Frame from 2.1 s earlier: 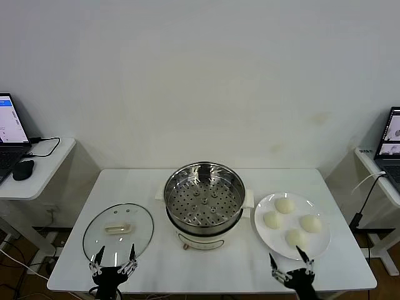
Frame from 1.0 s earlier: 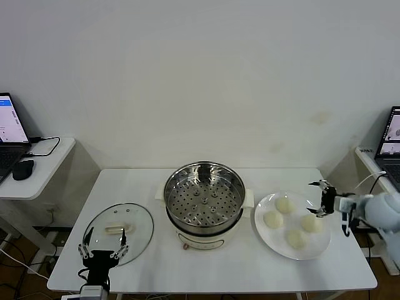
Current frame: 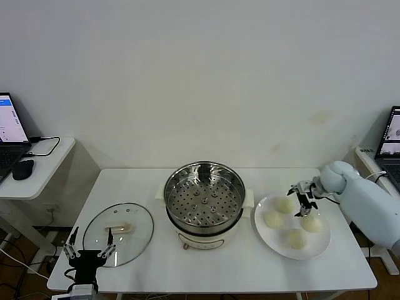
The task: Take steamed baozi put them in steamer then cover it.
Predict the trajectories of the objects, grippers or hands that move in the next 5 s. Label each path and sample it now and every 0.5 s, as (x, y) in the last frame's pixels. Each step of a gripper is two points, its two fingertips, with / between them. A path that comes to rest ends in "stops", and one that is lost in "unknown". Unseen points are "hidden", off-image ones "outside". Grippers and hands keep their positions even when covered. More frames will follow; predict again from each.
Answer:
white baozi: (285, 205) (285, 205) (284, 204) (287, 193) (277, 167) (237, 160) (210, 175) (202, 181) stops
robot's left gripper: (79, 226)/(111, 227) (78, 226)/(111, 227) (78, 225)/(110, 226) (79, 223)/(111, 224) (80, 221)/(112, 222) (75, 223)/(107, 224) (70, 224)/(102, 225) (68, 223)/(101, 224) (70, 223)/(102, 223) (71, 218)/(104, 220) (72, 217)/(104, 219)
robot's right gripper: (288, 196)/(294, 216) (286, 198)/(291, 215) (287, 197)/(291, 211) (291, 183)/(296, 197) (268, 148)/(274, 164) (221, 158)/(231, 172) (201, 172)/(214, 182) (197, 179)/(211, 186) (194, 172)/(214, 182) (229, 155)/(243, 176) (279, 179)/(290, 202)

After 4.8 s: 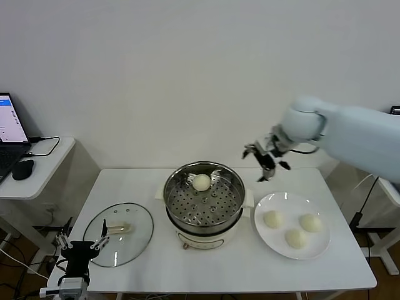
white baozi: (273, 219) (273, 219) (273, 219) (273, 219) (272, 218) (270, 209) (267, 187) (258, 171) (231, 182) (203, 192) (186, 199)
robot's left gripper: (73, 216)/(106, 218) (69, 217)/(102, 219) (64, 219)/(98, 220) (63, 220)/(96, 221) (64, 220)/(97, 221) (64, 220)/(97, 221) (65, 219)/(98, 220) (67, 219)/(100, 219) (64, 219)/(98, 219) stops
robot's right gripper: (259, 165)/(271, 188) (289, 194)/(300, 218) (288, 207)/(297, 230) (277, 209)/(285, 230) (271, 211)/(278, 229) (272, 211)/(277, 224) (283, 187)/(287, 201) (242, 163)/(246, 179) (203, 180)/(205, 196) (188, 192)/(190, 207) (189, 184)/(191, 207)

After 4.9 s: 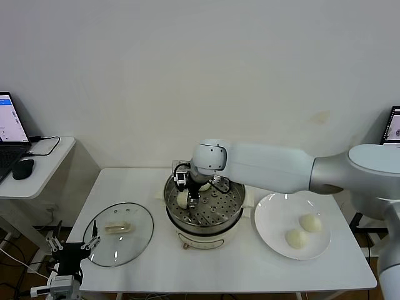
white baozi: (296, 238) (296, 238) (296, 238) (296, 238) (296, 238) (297, 238) (299, 237) (297, 223) (281, 178) (245, 182) (211, 198)
robot's left gripper: (62, 220)/(95, 219) (65, 218)/(98, 218) (68, 218)/(101, 219) (69, 221)/(102, 222) (66, 223)/(100, 224) (65, 224)/(99, 224) (65, 224)/(99, 224) (66, 223)/(99, 223) (66, 222)/(99, 222) (60, 225)/(94, 225) (55, 228)/(90, 226)
robot's right gripper: (187, 187)/(189, 208) (213, 173)/(218, 196) (274, 189)/(284, 213) (298, 214)/(310, 238) (301, 226)/(312, 249) (299, 229)/(309, 252) (298, 232)/(304, 248) (302, 216)/(307, 232) (282, 165)/(287, 181) (228, 169)/(237, 184) (205, 194)/(218, 205)

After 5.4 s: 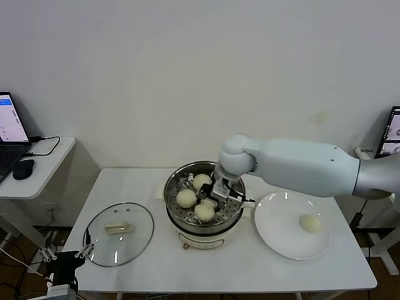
white baozi: (311, 223) (311, 223) (311, 223) (311, 223) (311, 223) (311, 223) (311, 223) (311, 223) (313, 217) (285, 200) (249, 181)
robot's left gripper: (54, 230)/(88, 227) (54, 230)/(89, 227) (54, 225)/(89, 223) (59, 220)/(93, 220) (58, 222)/(92, 221) (55, 224)/(89, 223) (55, 224)/(90, 223) (55, 223)/(90, 222) (56, 222)/(90, 221) (61, 219)/(95, 218) (61, 217)/(95, 216)
robot's right gripper: (199, 208)/(215, 215) (197, 210)/(220, 218) (212, 182)/(233, 197) (262, 175)/(276, 197) (300, 191)/(310, 214) (311, 206)/(320, 228) (311, 211)/(319, 232) (310, 215)/(316, 232) (312, 212)/(318, 226) (297, 178)/(302, 193) (248, 161)/(252, 178)

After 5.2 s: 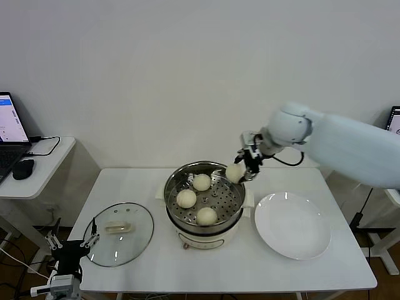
white baozi: (235, 173) (225, 186) (222, 193) stops
robot's left gripper: (61, 217)/(94, 217) (59, 219)/(93, 218) (58, 219)/(92, 218) (58, 218)/(92, 217) (61, 219)/(95, 218) (72, 221)/(104, 220) (76, 220)/(102, 229) (100, 223)/(112, 237) (110, 214)/(119, 229) (111, 205)/(118, 219) (113, 209)/(116, 215)
robot's right gripper: (236, 166)/(239, 183) (224, 181)/(227, 197) (225, 183)/(227, 202) (230, 172)/(231, 195) (236, 160)/(227, 184) (265, 158)/(244, 175) (322, 201)/(295, 207) (361, 223)/(329, 222) (372, 238)/(339, 234) (369, 244)/(337, 240) (363, 245)/(332, 241)

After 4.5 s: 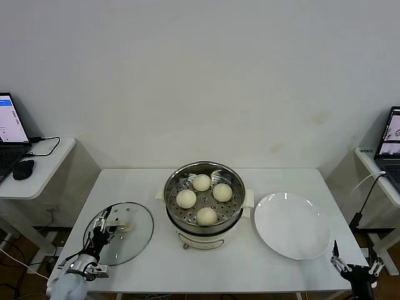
glass lid with cream handle: (118, 234) (118, 232) (115, 229) (104, 224) (99, 206) (135, 193) (177, 189) (197, 185) (202, 189) (204, 193) (205, 195)
robot's left gripper: (111, 205)/(118, 219) (113, 209)/(116, 215) (113, 211)/(113, 212) (100, 203)/(101, 205) (86, 180)/(87, 182) (125, 166)/(126, 168) (171, 163)/(171, 165) (192, 158)/(192, 160) (200, 162)/(200, 164) (202, 167)/(202, 169) (203, 168)/(203, 169)
robot's right gripper: (369, 244)/(337, 240) (363, 245)/(332, 241) (360, 246)/(329, 243) (356, 245)/(324, 242) (346, 244)/(316, 243) (339, 243)/(309, 242) (339, 240)/(309, 240) (336, 241)/(307, 241) (335, 242)/(306, 243) stops

